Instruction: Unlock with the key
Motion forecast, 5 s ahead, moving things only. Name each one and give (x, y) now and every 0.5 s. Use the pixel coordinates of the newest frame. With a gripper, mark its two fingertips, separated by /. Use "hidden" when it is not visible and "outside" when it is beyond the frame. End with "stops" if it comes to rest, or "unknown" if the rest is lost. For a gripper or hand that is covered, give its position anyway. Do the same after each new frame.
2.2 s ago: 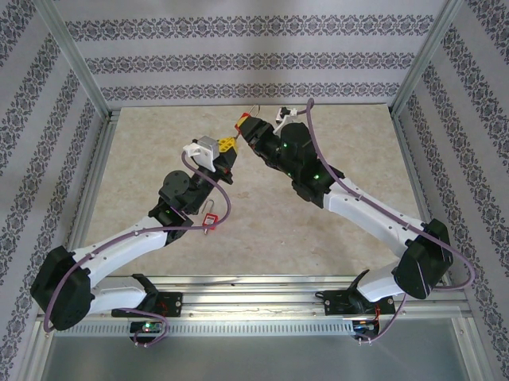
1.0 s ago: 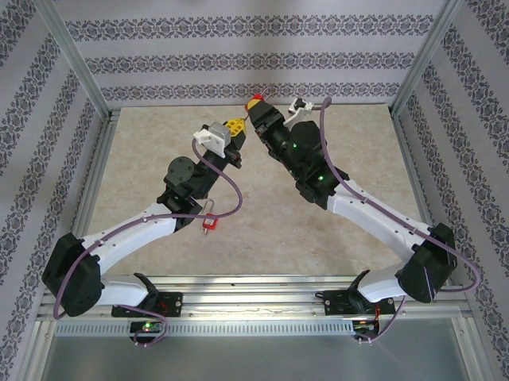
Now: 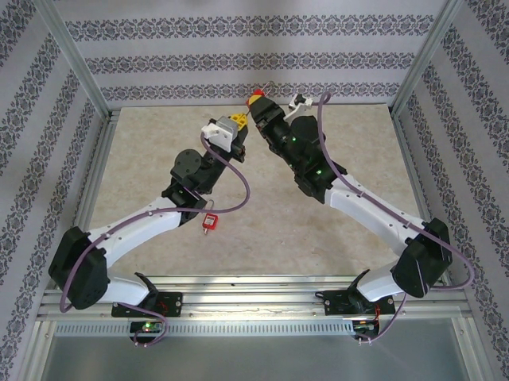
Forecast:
red padlock: (258, 95) (258, 98) (258, 100) (257, 101) (254, 99) (259, 97) (259, 97) (255, 98) (246, 106) (250, 131) (263, 166)
small metal key: (247, 113) (247, 115) (247, 117) (246, 117) (245, 117) (248, 115) (249, 115) (246, 117) (238, 126) (230, 157) (220, 202)
robot's left gripper: (245, 116)/(245, 116) (247, 120)/(247, 120) (245, 119)/(245, 119) (246, 122)/(246, 123) (244, 119)/(244, 119) (248, 118)/(248, 118) (247, 116)/(248, 116) (248, 117)/(248, 117) (239, 118)/(248, 126) (222, 126)/(239, 141) (211, 150)/(229, 164)
robot's right gripper: (248, 103)/(251, 108) (249, 107)/(253, 112) (249, 107)/(252, 113) (247, 109)/(251, 115) (245, 107)/(249, 113) (249, 105)/(252, 111) (248, 104)/(252, 109) (248, 104)/(252, 110) (236, 114)/(240, 120) (226, 128)/(230, 133) (222, 153)/(227, 158)

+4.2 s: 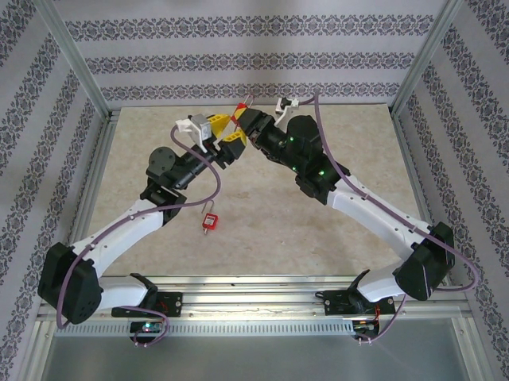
red padlock: (242, 110) (255, 145) (269, 180) (282, 215) (286, 217) (286, 217) (286, 217) (286, 217) (286, 217) hidden hidden
small metal key: (235, 130) (226, 175) (216, 220) (207, 265) (207, 265) hidden hidden hidden (214, 254) (218, 245) (227, 230)
robot's left gripper: (232, 118)/(246, 131) (217, 133)/(234, 147) (193, 160)/(215, 174) (182, 215)/(205, 218) (186, 251)/(208, 253) (194, 262)/(209, 264) (198, 264)/(207, 264) (199, 265)/(203, 265) (210, 255)/(211, 255) (213, 246)/(213, 246) (225, 225)/(225, 225)
robot's right gripper: (234, 117)/(238, 122) (221, 135)/(225, 140) (236, 175)/(243, 178) (278, 220)/(286, 219) (280, 223)/(296, 223) (274, 205)/(298, 205) (274, 206)/(299, 206) (274, 207)/(298, 207) (259, 215)/(283, 214) (243, 227)/(263, 231) (239, 236)/(255, 236)

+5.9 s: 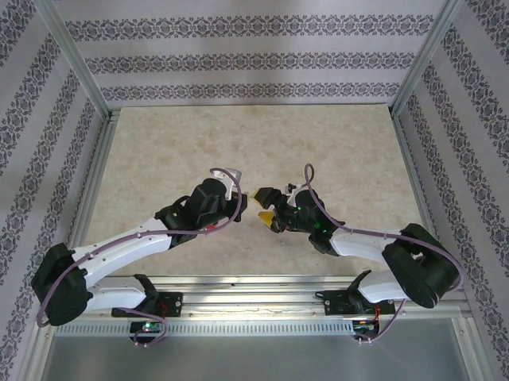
small metal key: (250, 197) (253, 194) (250, 198) hidden (231, 218) (231, 218) (232, 215) (236, 200) (238, 196) (241, 193) (244, 190)
robot's left gripper: (247, 198)/(247, 198) (251, 195)/(252, 195) (234, 196)/(247, 199) (220, 206)/(235, 210) (219, 205)/(231, 211) (218, 209)/(229, 214) (224, 211)/(225, 211) (229, 193)/(229, 193) (236, 187)/(237, 187) stops
robot's right gripper: (252, 197)/(258, 213) (256, 182)/(256, 200) (262, 184)/(264, 202) (283, 200)/(294, 214) (289, 205)/(301, 219) (292, 208)/(303, 223) (293, 209)/(304, 224) (281, 203)/(293, 217) (255, 178)/(263, 194) (245, 179)/(252, 197) (239, 179)/(242, 199)

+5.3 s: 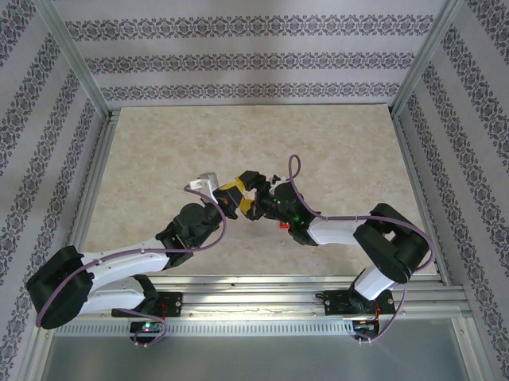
small metal key: (246, 187) (245, 191) (245, 195) (245, 198) (245, 197) (248, 196) (250, 194) (250, 193) (246, 192) (242, 191) (223, 202)
robot's left gripper: (240, 184)/(240, 184) (240, 189)/(240, 189) (238, 192)/(238, 192) (239, 197)/(239, 197) (235, 199)/(244, 202) (237, 201)/(245, 194) (245, 204)/(247, 195) (246, 199)/(248, 193) (247, 196)/(247, 195) (241, 193)/(241, 193) (217, 206)/(217, 206)
robot's right gripper: (236, 178)/(237, 199) (238, 176)/(237, 193) (240, 179)/(240, 188) (243, 183)/(243, 185) (244, 185)/(244, 186) (247, 181)/(247, 181) (247, 180)/(247, 180) (245, 181)/(245, 182) (244, 182)/(244, 182) (247, 182)/(251, 191) (278, 204)/(297, 210)

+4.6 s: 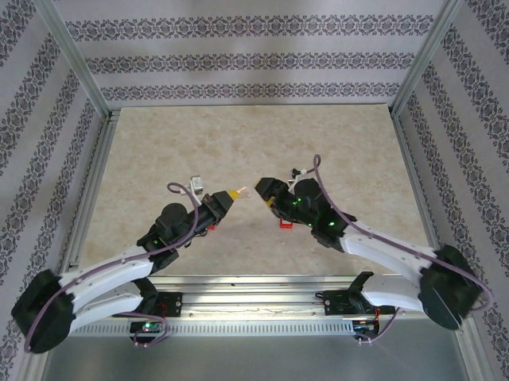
red padlock: (286, 217) (286, 217) (286, 217) (287, 216) (265, 168) (240, 141) (233, 140) (231, 141) (229, 143) (226, 145) (224, 142)
small metal key: (241, 190) (222, 203) (220, 207) (218, 207) (226, 189) (231, 167) (224, 159) (220, 159) (219, 160) (218, 161) (217, 156)
robot's left gripper: (236, 194)/(236, 193) (216, 208)/(216, 208) (214, 210)/(214, 210) (213, 211)/(213, 211) (219, 188)/(220, 188) (224, 169)/(225, 169) (218, 163)/(218, 163) (215, 164)/(215, 164) (215, 164)/(216, 165) (214, 165)/(215, 165) (212, 161)/(213, 161)
robot's right gripper: (255, 185)/(261, 195) (279, 212)/(299, 216) (280, 217)/(295, 219) (283, 216)/(292, 217) (258, 149)/(265, 154) (239, 135)/(243, 141) (231, 134)/(235, 141) (229, 137)/(232, 143) (225, 140)/(229, 146) (222, 142)/(226, 148) (218, 141)/(222, 147)

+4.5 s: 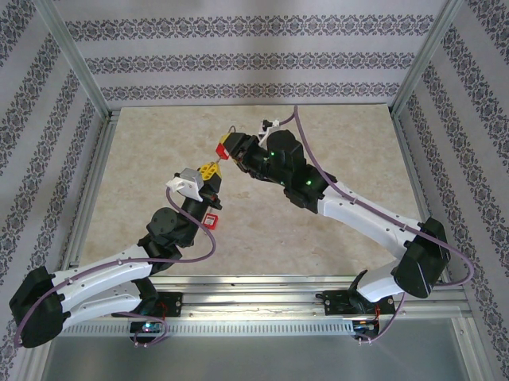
red padlock: (226, 145) (224, 142) (223, 138) (223, 135) (227, 133) (235, 147) (237, 158) (234, 165) (229, 170) (226, 175) (226, 177)
small metal key: (218, 161) (217, 156) (215, 150) (216, 146) (220, 143) (226, 156) (229, 167) (227, 176) (223, 184) (221, 189) (220, 190)
robot's left gripper: (214, 165)/(215, 165) (212, 161)/(213, 161) (214, 153)/(214, 153) (217, 147)/(217, 147) (220, 145)/(221, 145) (229, 158)/(229, 158) (231, 170)/(232, 170) (232, 178)/(232, 179) (219, 178)/(241, 206) (210, 182)/(235, 196) (220, 193)/(234, 192)
robot's right gripper: (222, 142)/(226, 148) (218, 141)/(222, 147) (219, 135)/(223, 141) (219, 132)/(222, 138) (222, 131)/(226, 137) (229, 143)/(234, 150) (232, 155)/(237, 162) (232, 163)/(237, 170) (222, 170)/(227, 176) stops

